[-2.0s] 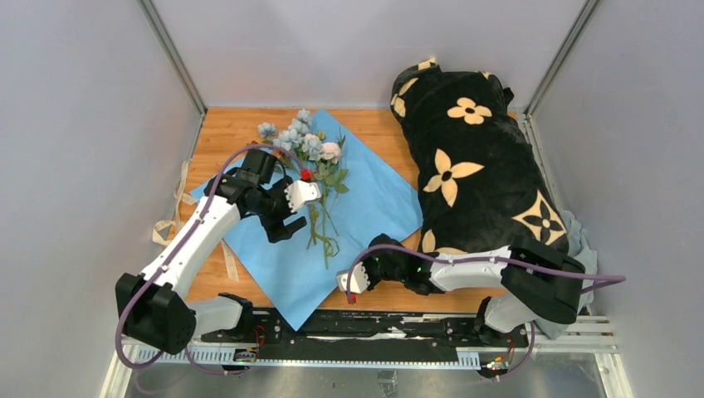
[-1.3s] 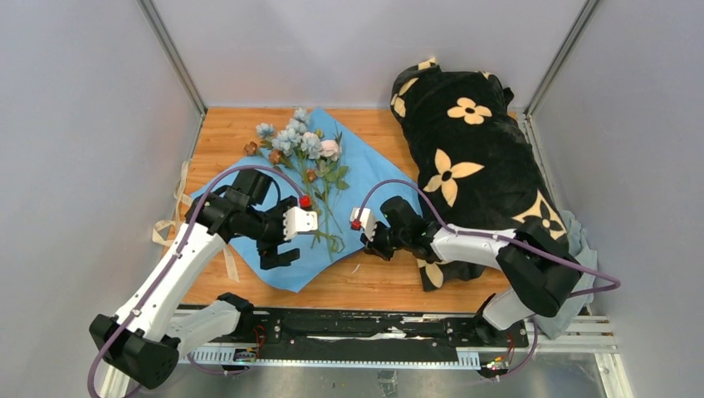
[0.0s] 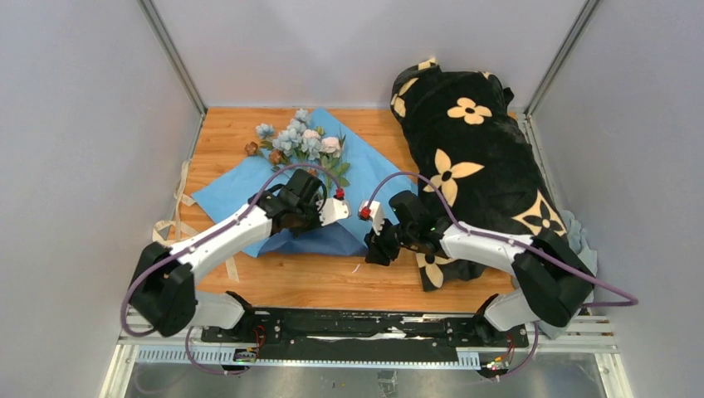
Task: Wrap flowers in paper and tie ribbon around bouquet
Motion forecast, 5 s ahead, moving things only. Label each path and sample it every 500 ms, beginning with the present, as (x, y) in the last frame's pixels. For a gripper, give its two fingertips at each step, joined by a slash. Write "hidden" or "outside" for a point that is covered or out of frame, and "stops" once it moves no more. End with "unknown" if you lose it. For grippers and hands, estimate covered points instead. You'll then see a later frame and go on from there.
bunch of artificial flowers: (305, 162) (304, 152) (304, 152) (304, 152) (304, 152) (304, 154) (304, 155) (304, 155) (304, 152) stops
robot's left gripper: (306, 223)/(306, 223) (313, 210)/(313, 210) (312, 214)/(312, 214) (311, 204)/(315, 220) (275, 233)/(280, 261) (267, 253)/(267, 257) (260, 232)/(264, 255) (289, 217)/(295, 246) (299, 225)/(299, 225) (295, 214)/(295, 214) (292, 210)/(292, 210)
robot's right gripper: (366, 260)/(370, 249) (354, 241)/(361, 233) (342, 236)/(348, 224) (340, 235)/(340, 235) (340, 235)/(340, 235) (343, 238)/(343, 238) (346, 243)/(346, 243) (344, 235)/(344, 235) (346, 236)/(346, 236) (351, 229)/(357, 225) (324, 216)/(325, 215)

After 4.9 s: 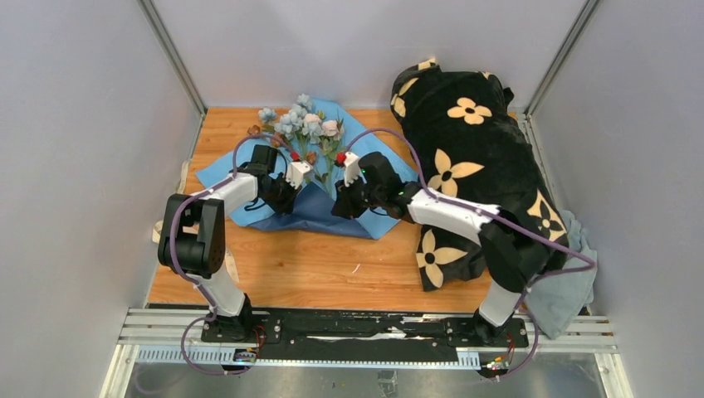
robot's left gripper: (293, 210)/(293, 210) (292, 210)/(292, 210) (294, 201)/(298, 205) (280, 231)/(281, 232) (231, 236)/(232, 238) (300, 201)/(301, 204) (306, 221)/(308, 222) (306, 221)/(308, 222) (306, 221)/(309, 223) (307, 221)/(309, 223) (307, 215)/(310, 218)
robot's right gripper: (334, 212)/(336, 210) (334, 230)/(334, 230) (335, 230)/(336, 230) (336, 231)/(337, 230) (337, 231)/(337, 230) (338, 231)/(338, 231) (344, 235)/(345, 234) (387, 242)/(398, 242) (353, 237)/(368, 248) (354, 237)/(356, 240) (357, 219)/(357, 219)

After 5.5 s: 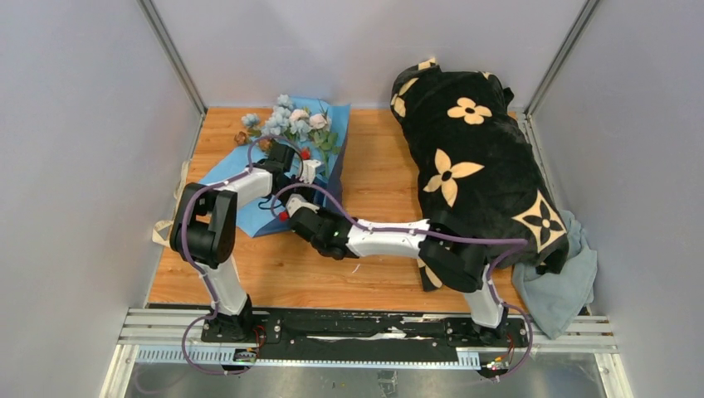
blue wrapping paper: (285, 173) (283, 172) (282, 170) (285, 179) (278, 185) (277, 186) (277, 187) (284, 191) (295, 201) (307, 211) (308, 211)
bunch of artificial flowers: (293, 146) (288, 145) (284, 144) (284, 148) (279, 151) (278, 151) (278, 151) (286, 154) (300, 161) (314, 169) (315, 169)
robot's left gripper: (307, 213)/(312, 215) (276, 183)/(291, 189) (283, 186)/(297, 186) (297, 190)/(297, 190) (275, 208)/(275, 208) (274, 208)/(274, 208) (274, 208)/(274, 208) (281, 212)/(281, 212) (319, 231)/(319, 231) (312, 231)/(312, 231) (312, 231)/(312, 231)
robot's right gripper: (338, 215)/(338, 215) (331, 220)/(331, 220) (330, 219)/(330, 219) (335, 232)/(335, 232) (320, 257)/(322, 238) (317, 211)/(334, 206) (314, 207)/(318, 208) (320, 213)/(320, 213) (363, 231)/(363, 231) (359, 195)/(362, 194) (346, 170)/(346, 170)

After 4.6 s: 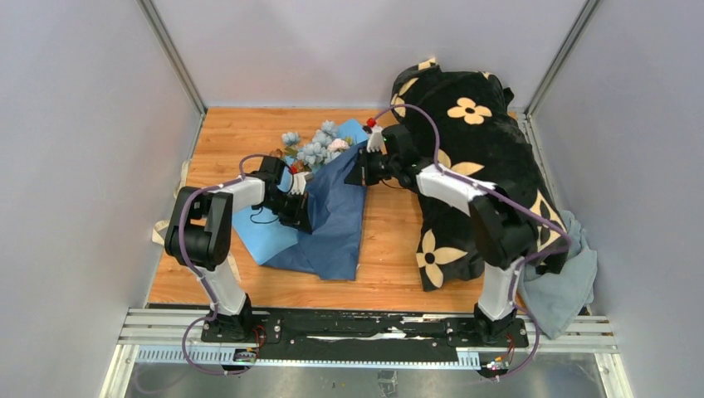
robot's left gripper: (312, 231)/(312, 231) (312, 231)/(312, 231) (312, 231)/(312, 231) (312, 231)/(312, 231) (297, 217)/(309, 219) (306, 244)/(307, 248) (291, 262)/(291, 266) (244, 248)/(250, 260) (216, 202)/(243, 199) (215, 191)/(237, 186) (242, 198)/(242, 198)
robot's right gripper: (347, 182)/(347, 182) (348, 156)/(348, 156) (363, 130)/(363, 130) (323, 214)/(323, 214) (328, 259)/(328, 259) (328, 256)/(328, 256) (328, 256)/(328, 256) (328, 255)/(328, 255) (326, 252)/(326, 252) stops

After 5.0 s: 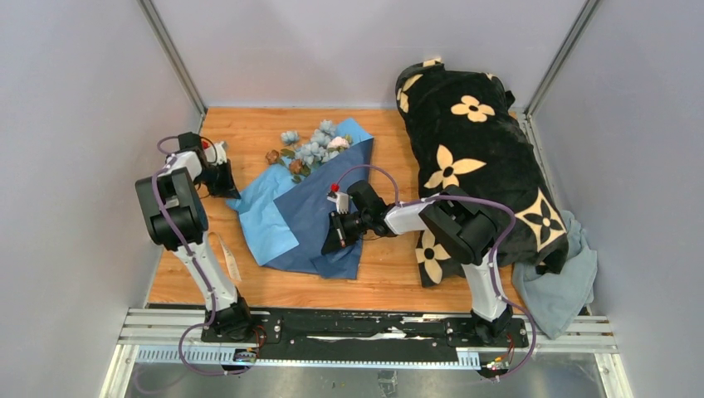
blue wrapping paper: (307, 208) (315, 205) (306, 208) (305, 208) (310, 207) (327, 204) (343, 200) (348, 196) (346, 195) stops
bunch of artificial flowers: (315, 169) (313, 168) (313, 168) (313, 168) (313, 168) (327, 166) (341, 163) (346, 162) (344, 162) (340, 163) (337, 165)
robot's left gripper: (240, 196)/(240, 196) (297, 171)/(297, 171) (285, 156)/(300, 155) (222, 218)/(243, 204) (249, 204)/(249, 204) (321, 173)/(321, 173) (358, 180)/(358, 180) (359, 177)/(359, 177) (369, 176)/(369, 176) (359, 184)/(359, 184) (361, 185)/(361, 185)
robot's right gripper: (323, 251)/(323, 251) (323, 251)/(323, 251) (322, 242)/(322, 242) (320, 241)/(320, 241) (320, 241)/(320, 241) (322, 238)/(322, 238) (334, 229)/(334, 229) (372, 210)/(385, 212) (353, 209)/(353, 209) (361, 219)/(365, 220) (360, 194)/(375, 195)

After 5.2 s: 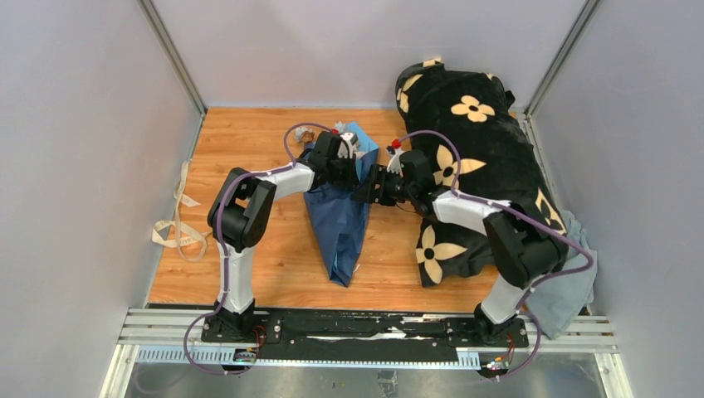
robot's left gripper: (360, 185)/(360, 185) (360, 184)/(360, 184) (353, 148)/(375, 158) (354, 218)/(357, 227) (348, 252)/(345, 270) (347, 245)/(343, 264) (342, 280)/(341, 284) (350, 266)/(348, 274) (343, 245)/(343, 254) stops
robot's right gripper: (352, 196)/(366, 198) (342, 200)/(348, 203) (357, 212)/(357, 212) (360, 216)/(360, 216) (360, 218)/(360, 218) (361, 218)/(361, 218) (361, 218)/(361, 218) (361, 218)/(361, 218) (357, 215)/(367, 216) (363, 206)/(378, 210) (358, 209)/(358, 209)

